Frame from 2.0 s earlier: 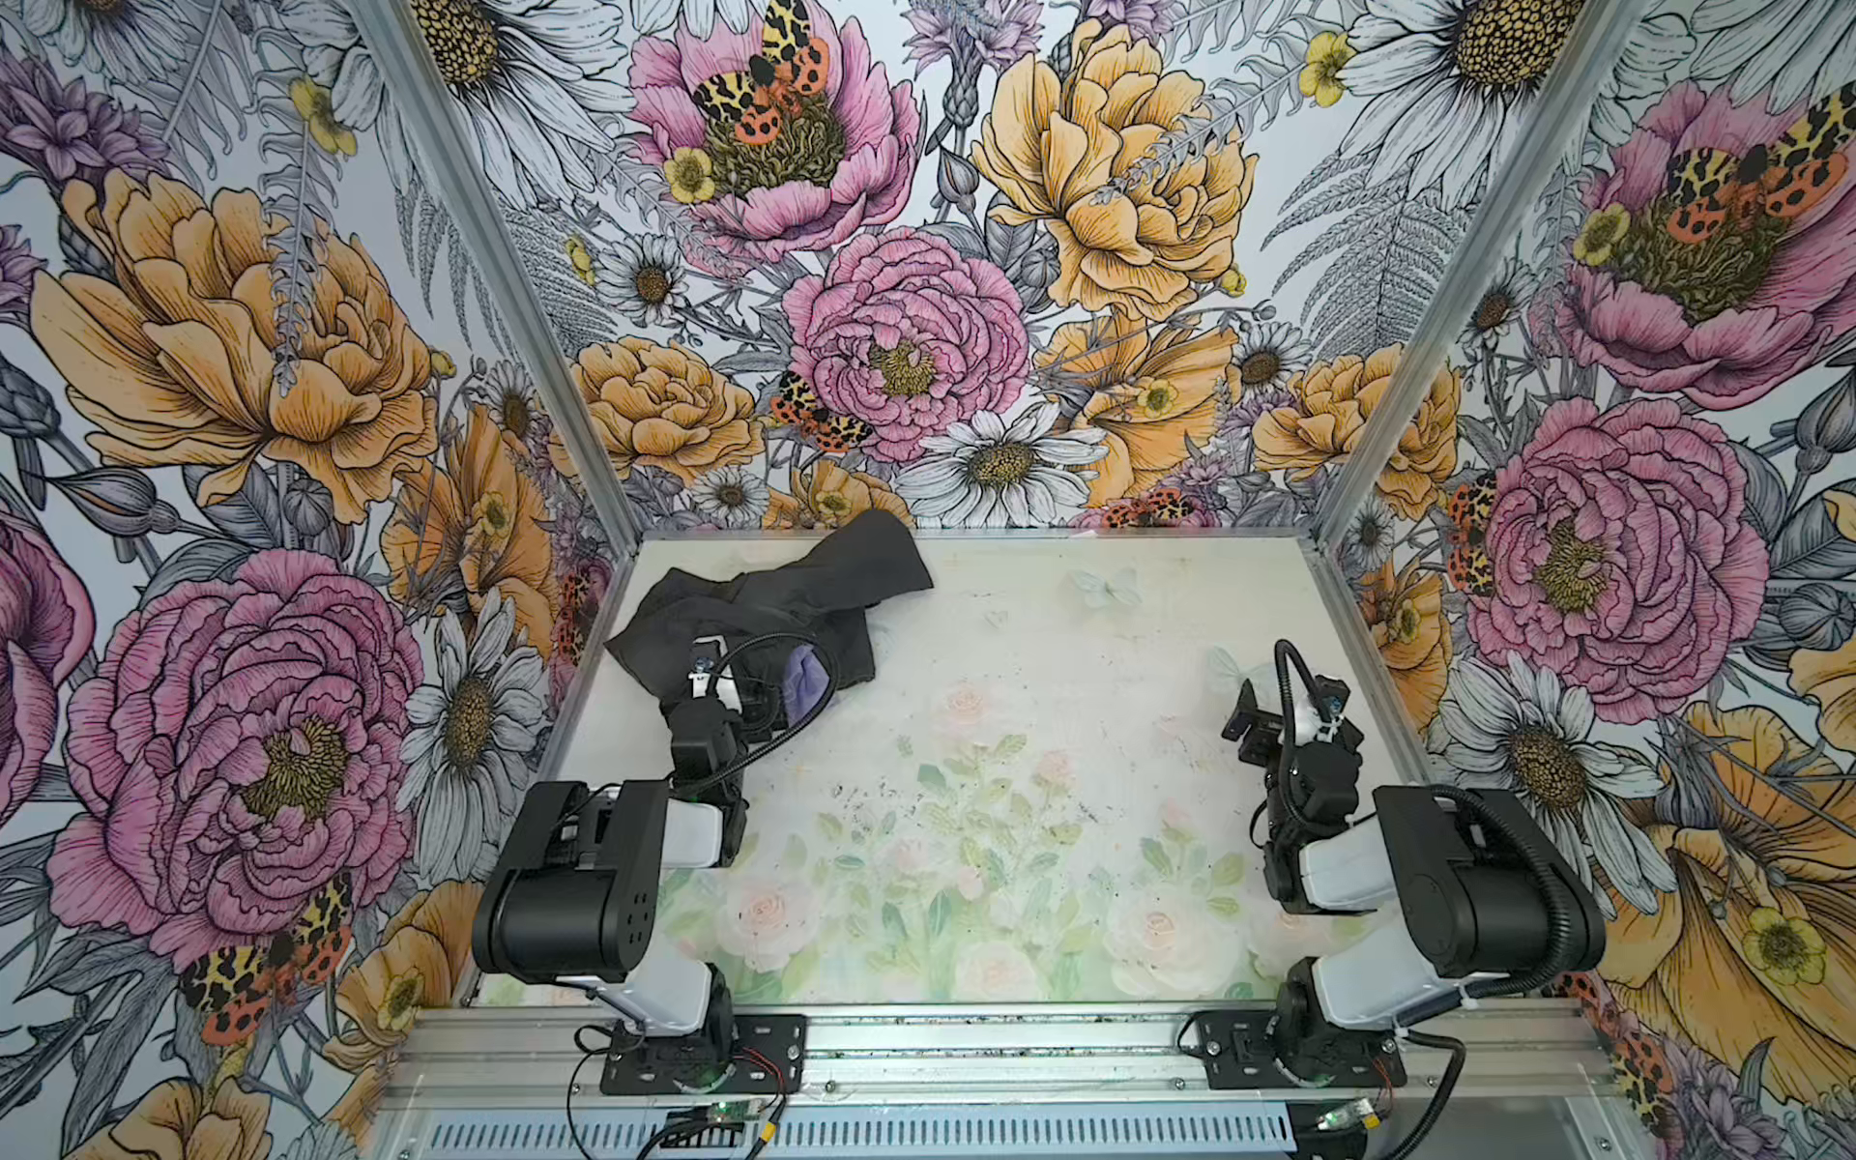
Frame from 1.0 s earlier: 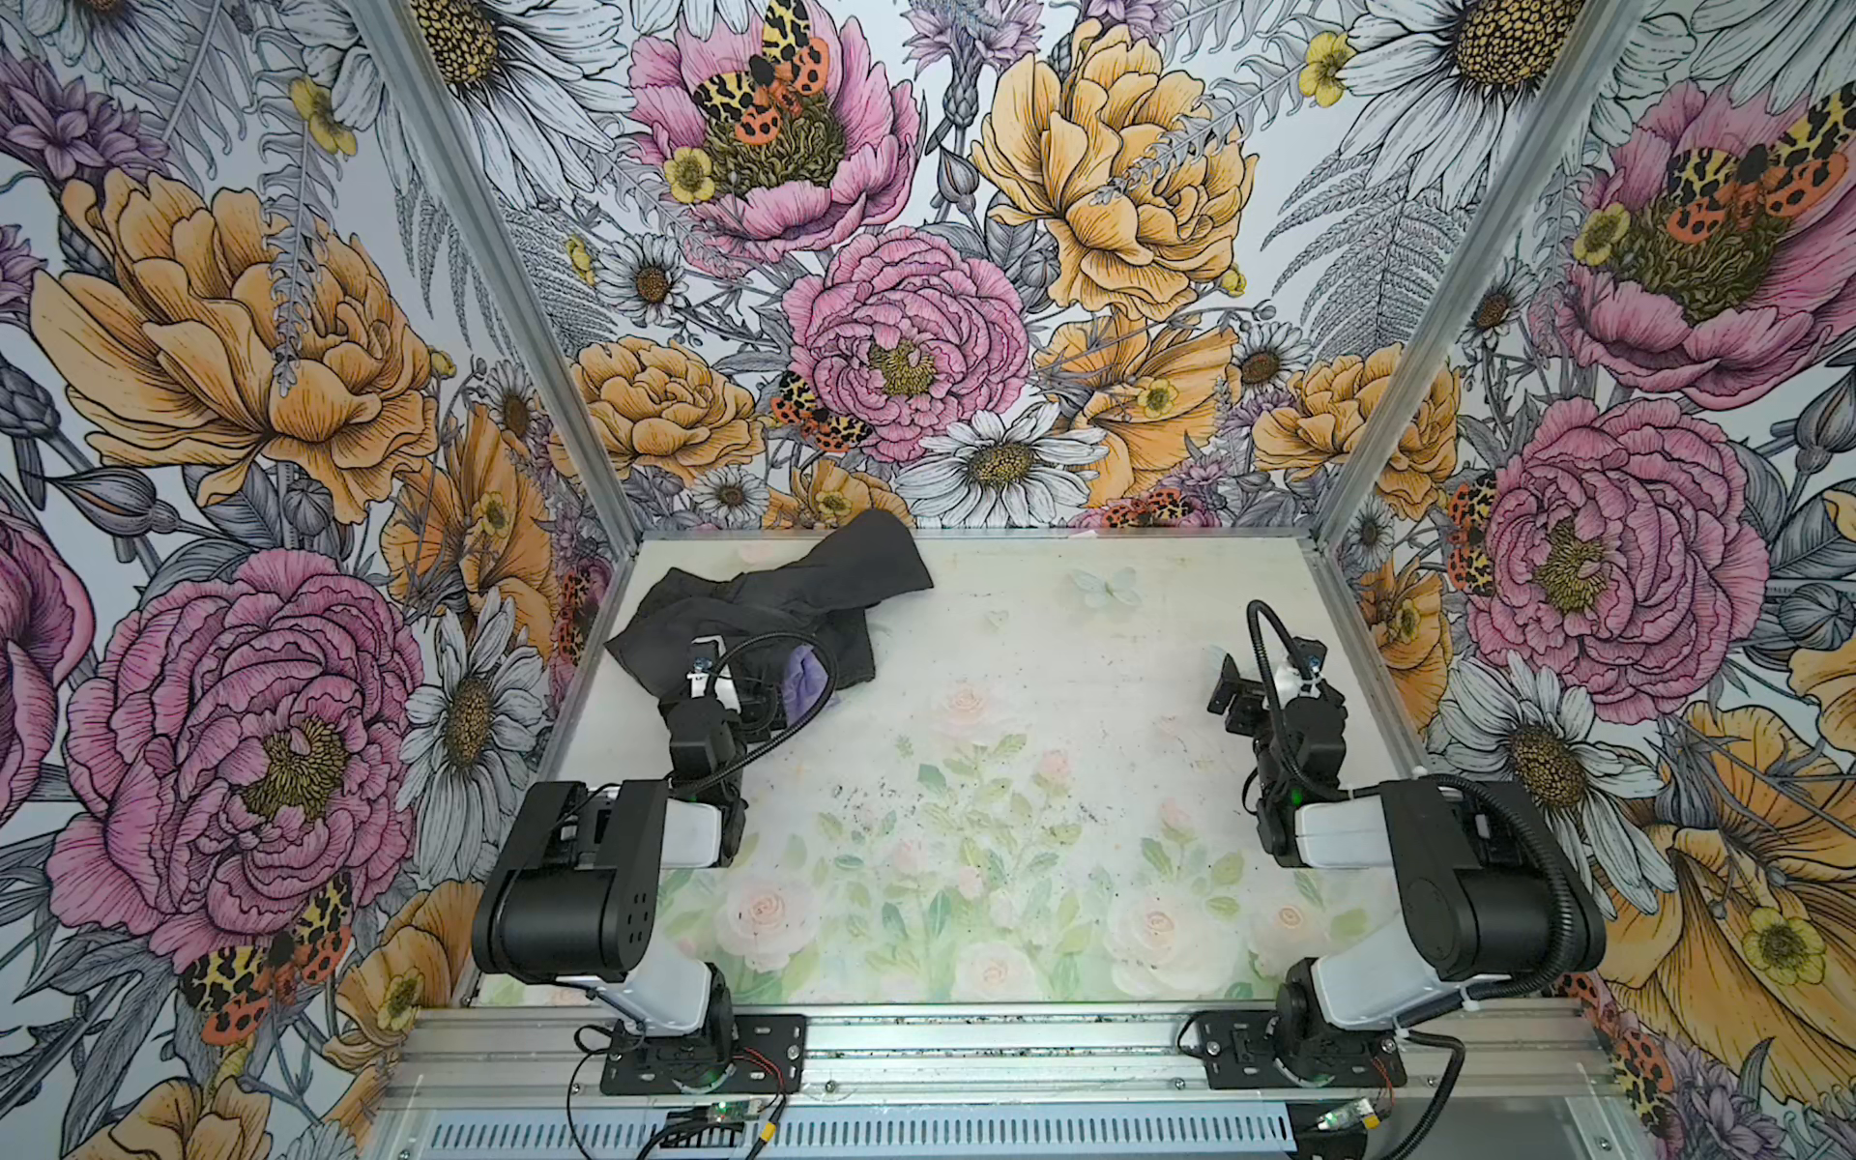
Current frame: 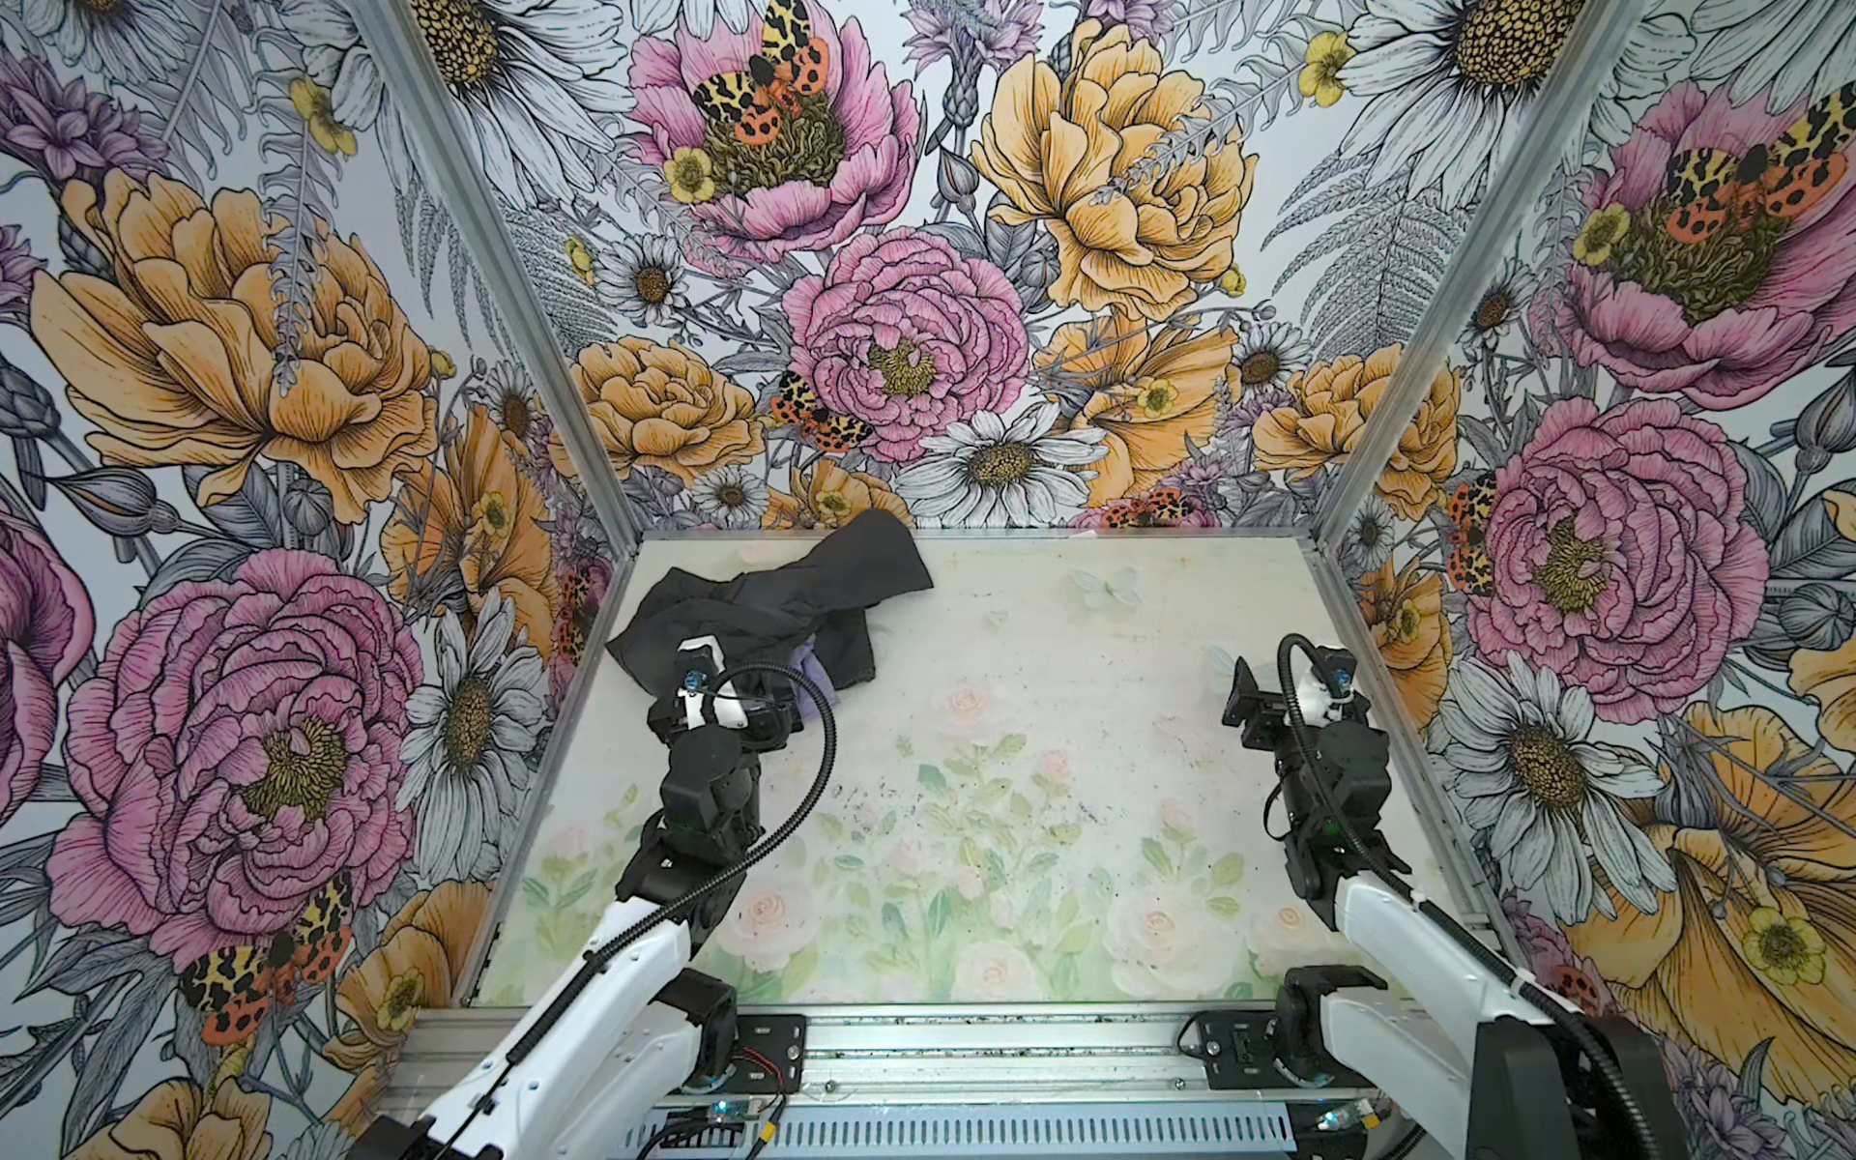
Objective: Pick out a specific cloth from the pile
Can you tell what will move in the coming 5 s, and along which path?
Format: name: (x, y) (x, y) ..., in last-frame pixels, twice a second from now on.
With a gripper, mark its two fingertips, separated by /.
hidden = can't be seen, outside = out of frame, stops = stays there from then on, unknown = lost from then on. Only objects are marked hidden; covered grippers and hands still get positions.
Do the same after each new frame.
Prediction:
purple cloth: (766, 690) (766, 690) (766, 690) (766, 690) (766, 690) (766, 690) (766, 690) (766, 690) (772, 701) (765, 726) (761, 740)
robot's left gripper: (689, 674)/(773, 657) (702, 745)/(768, 717) (713, 764)/(751, 735) (737, 747)/(757, 726) (742, 717)/(754, 702) (732, 723)/(742, 708) (744, 716)/(749, 706) (751, 693)/(752, 692) (727, 719)/(728, 718) (727, 745)/(727, 743) (718, 693)/(718, 691)
robot's right gripper: (1239, 662)/(1319, 672) (1177, 645)/(1249, 636) (1047, 716)/(1098, 667) (1039, 728)/(1090, 676) (1044, 727)/(1097, 675) (1047, 728)/(1100, 677) (1089, 750)/(1147, 704) (1095, 680)/(1164, 658) (1118, 691)/(1187, 685) (1076, 690)/(1141, 676) (1050, 687)/(1111, 667)

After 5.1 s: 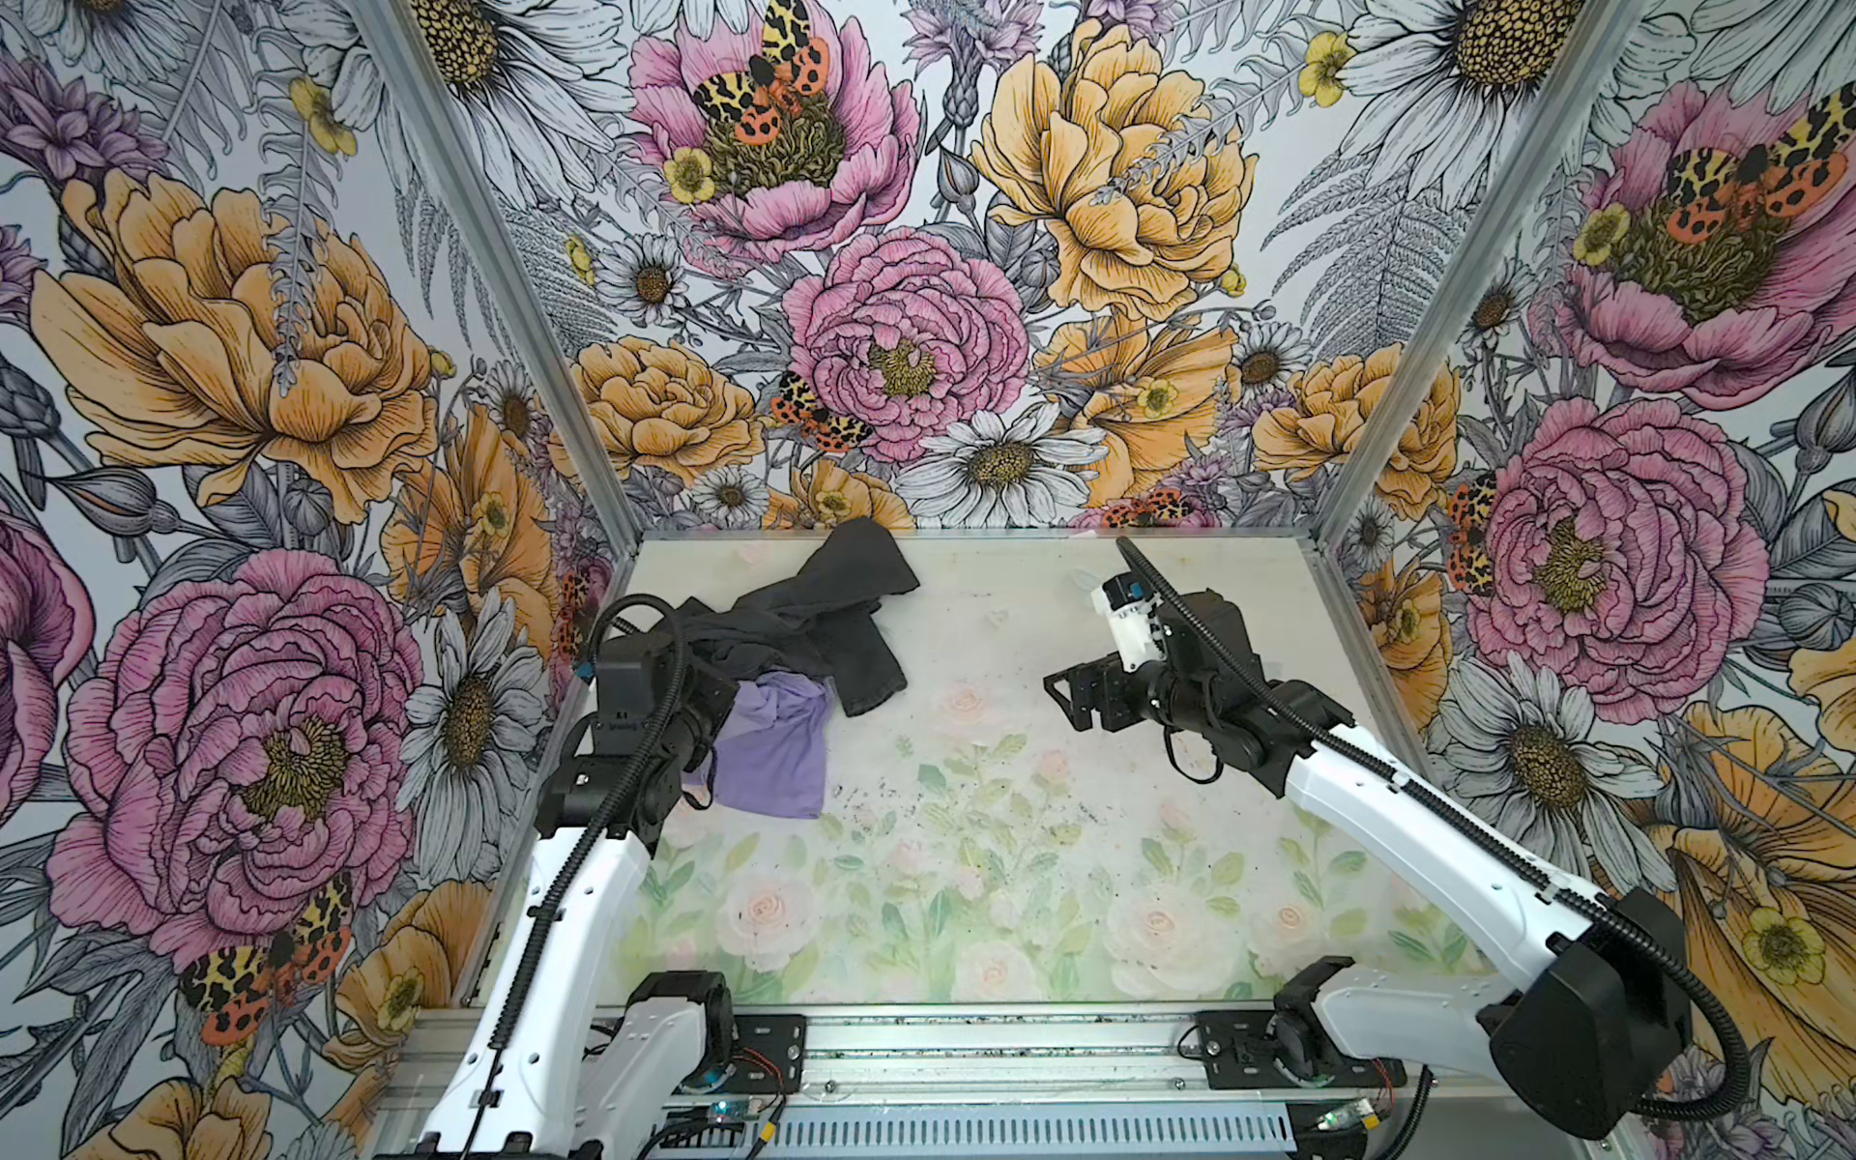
purple cloth: (760, 742) (760, 742) (757, 735) (769, 729) (778, 735) (780, 748) (780, 748) (768, 731) (814, 737) (869, 700) (922, 649)
robot's left gripper: (717, 682)/(718, 680) (727, 651)/(728, 650) (764, 612)/(765, 611) (808, 612)/(809, 611) (824, 617)/(825, 616) (822, 631)/(824, 630) (816, 626)/(817, 625) (728, 625)/(764, 589) (678, 633)/(721, 585) (676, 635)/(720, 585) (677, 648)/(729, 598)
robot's right gripper: (1047, 683)/(1107, 663) (1029, 675)/(1086, 648) (983, 665)/(1034, 629) (908, 676)/(945, 630) (856, 651)/(888, 604) (811, 675)/(837, 624) (800, 661)/(803, 656) (805, 640)/(806, 637) (797, 582)/(800, 579) (845, 518)/(847, 514) (943, 454)/(946, 451)

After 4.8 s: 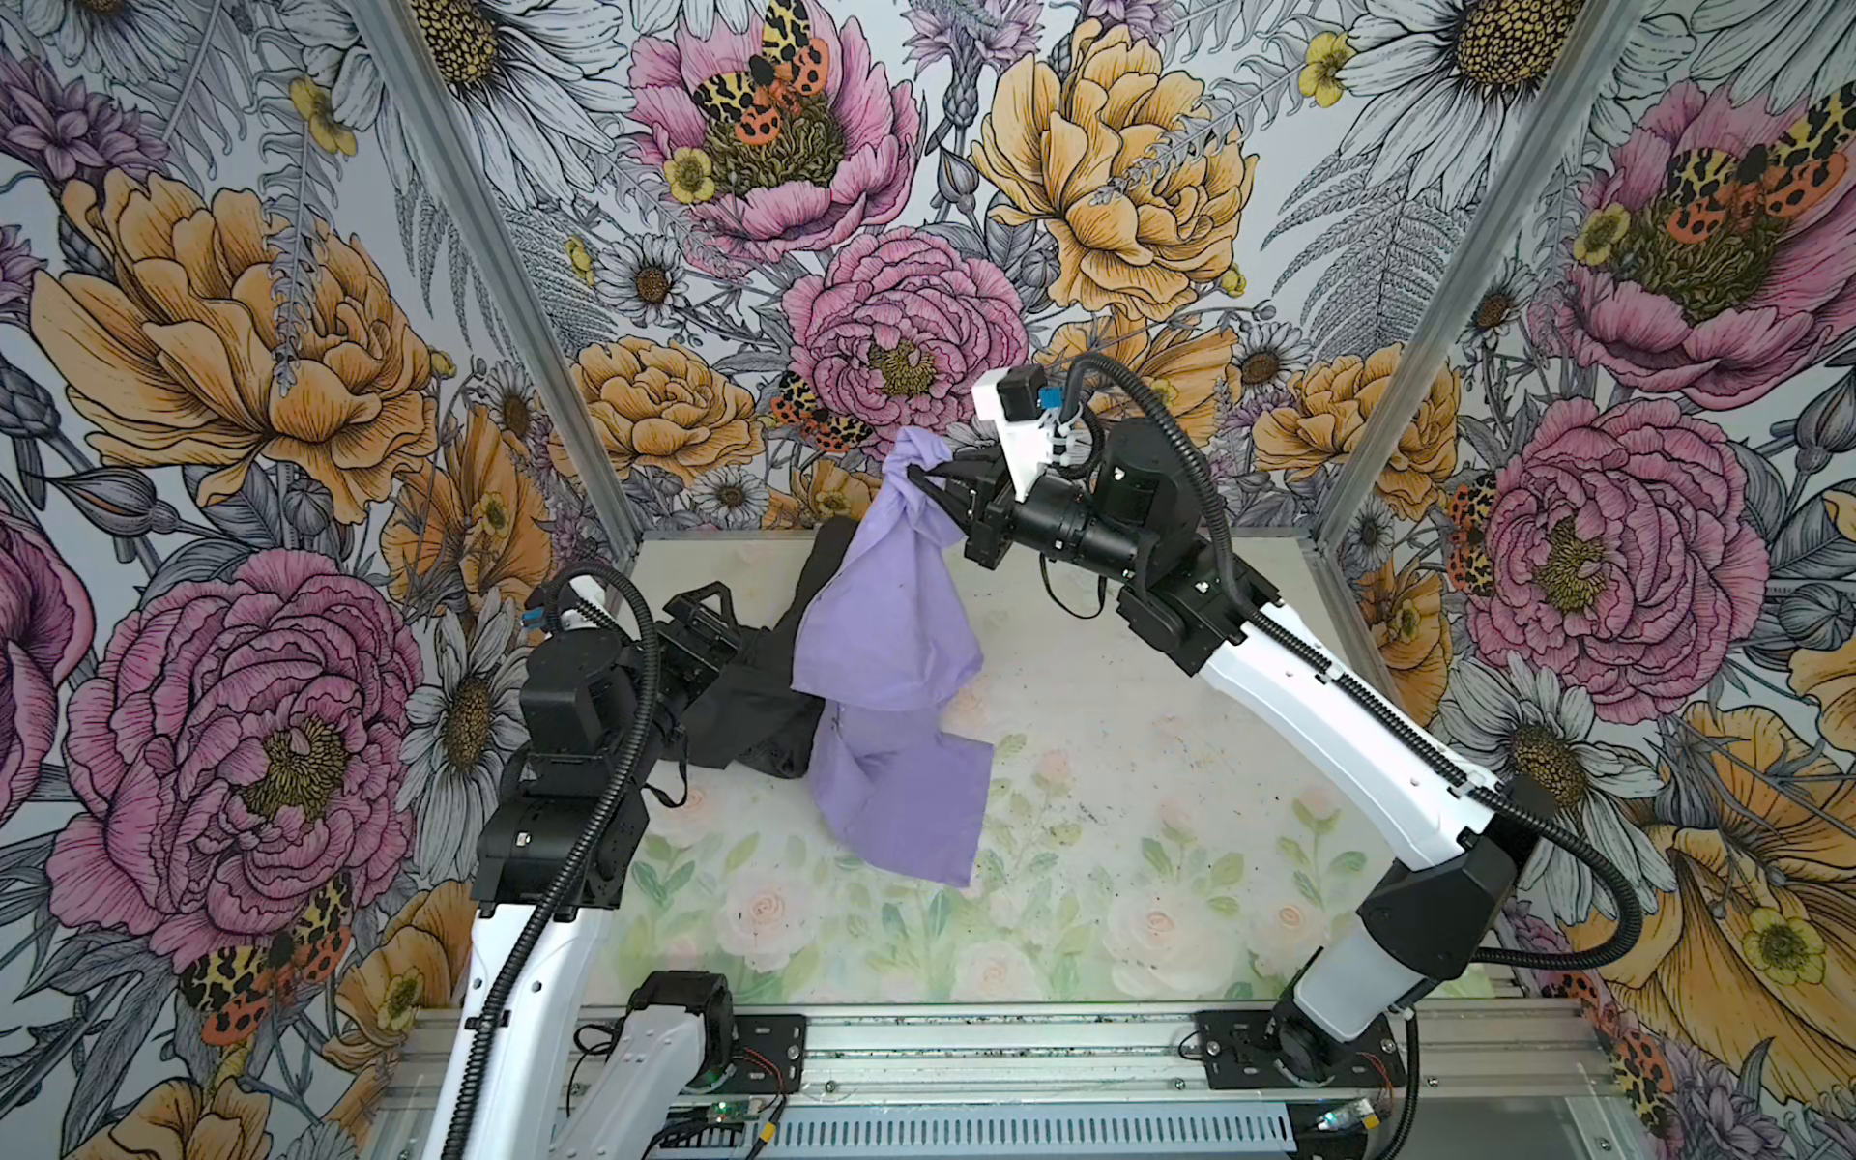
purple cloth: (893, 658) (966, 635) (1055, 598) (1184, 544) (1205, 569) (1195, 631) (1192, 661) stops
robot's left gripper: (676, 639)/(722, 589) (682, 648)/(741, 600) (704, 648)/(769, 602) (707, 648)/(774, 602) (703, 646)/(771, 600) (698, 644)/(769, 600) (693, 644)/(765, 599) (677, 656)/(749, 610) (661, 673)/(738, 631) (636, 685)/(718, 648) (628, 749)/(705, 712)
robot's right gripper: (911, 468)/(913, 465) (993, 441)/(996, 439) (1135, 387)/(1139, 385) (1279, 341)/(1283, 341) (1278, 372)/(1282, 372) (1239, 535)/(1242, 535) (1239, 659)/(1242, 660) (1232, 702)/(1236, 703) (1208, 676)/(1264, 691) (1231, 619)/(1308, 638) (1235, 690)/(1313, 707)

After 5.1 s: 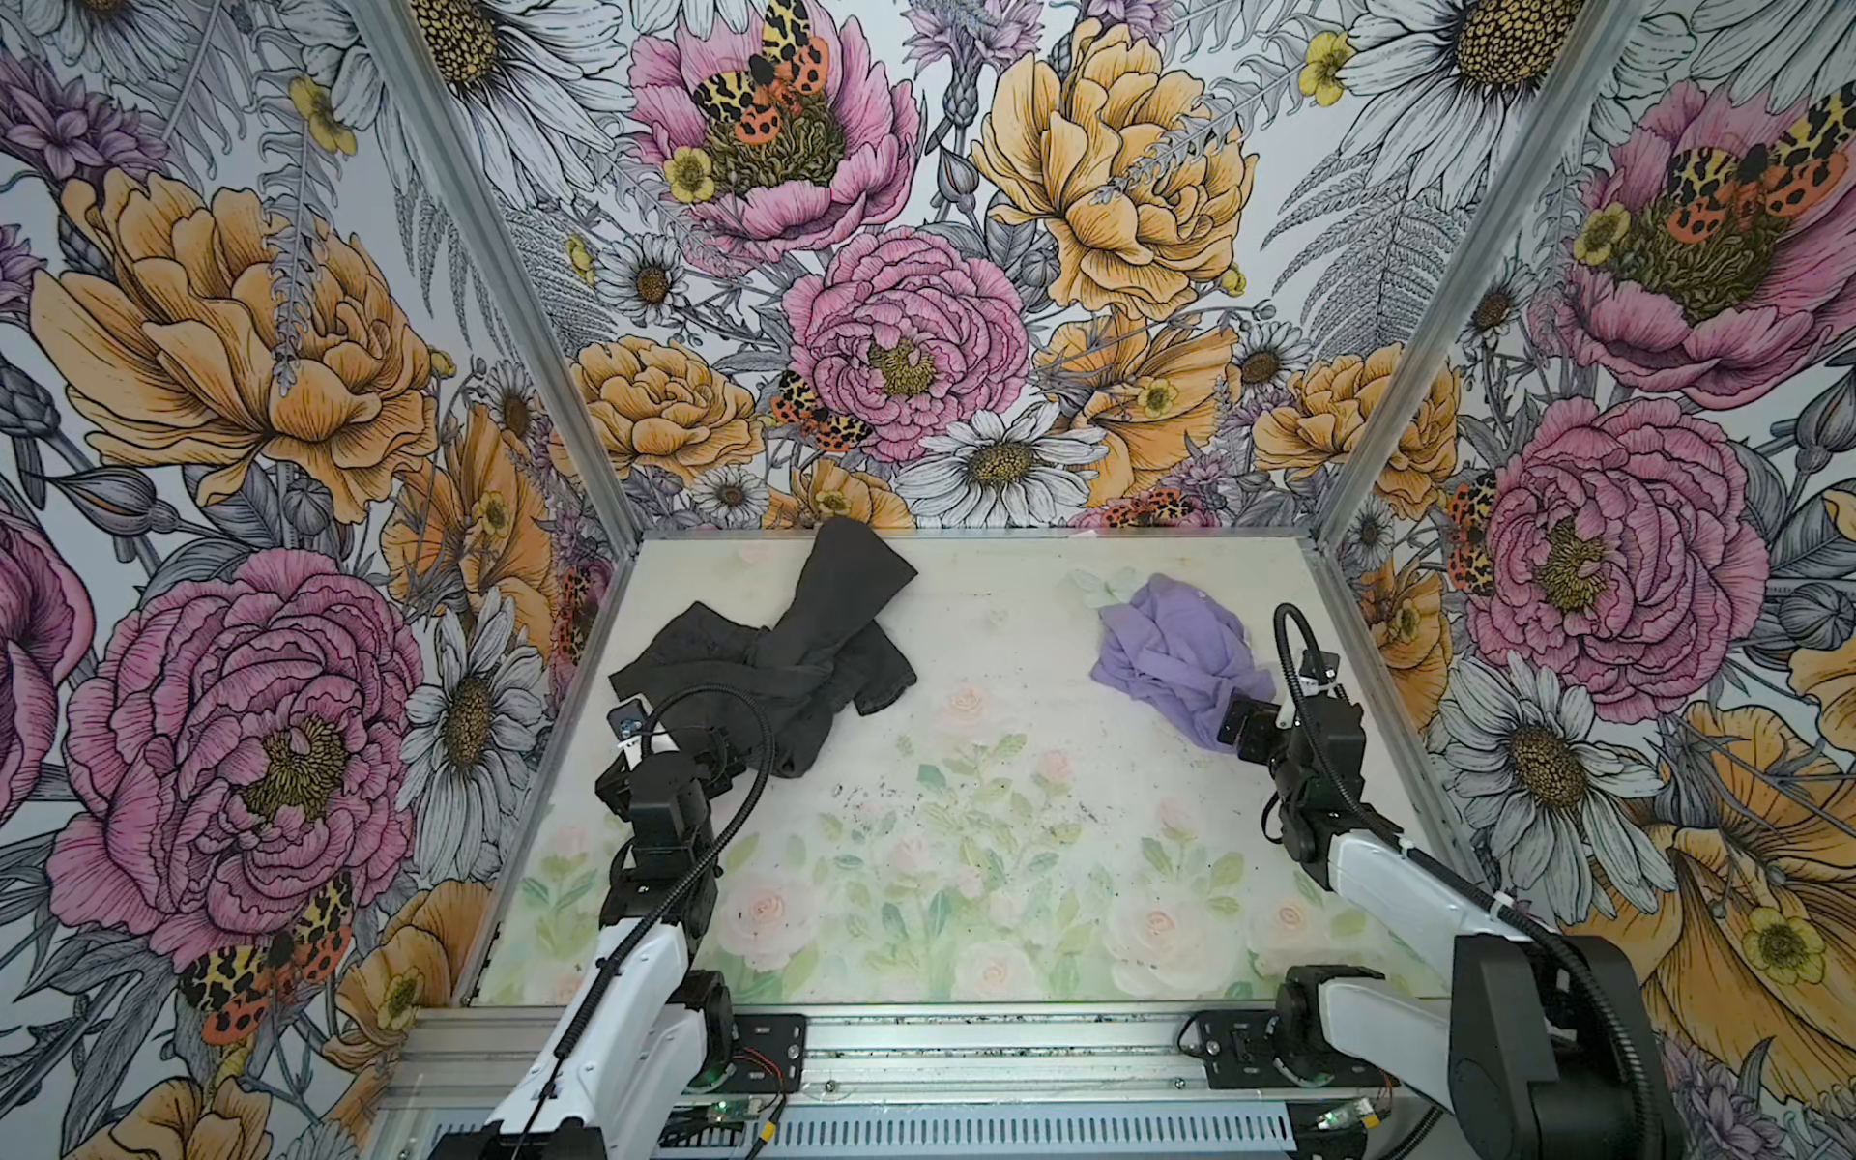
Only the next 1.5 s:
robot's left gripper: (629, 752)/(706, 717) (639, 730)/(713, 700) (670, 682)/(742, 664) (698, 676)/(770, 667)
robot's right gripper: (1235, 693)/(1312, 710) (1222, 673)/(1297, 685) stops

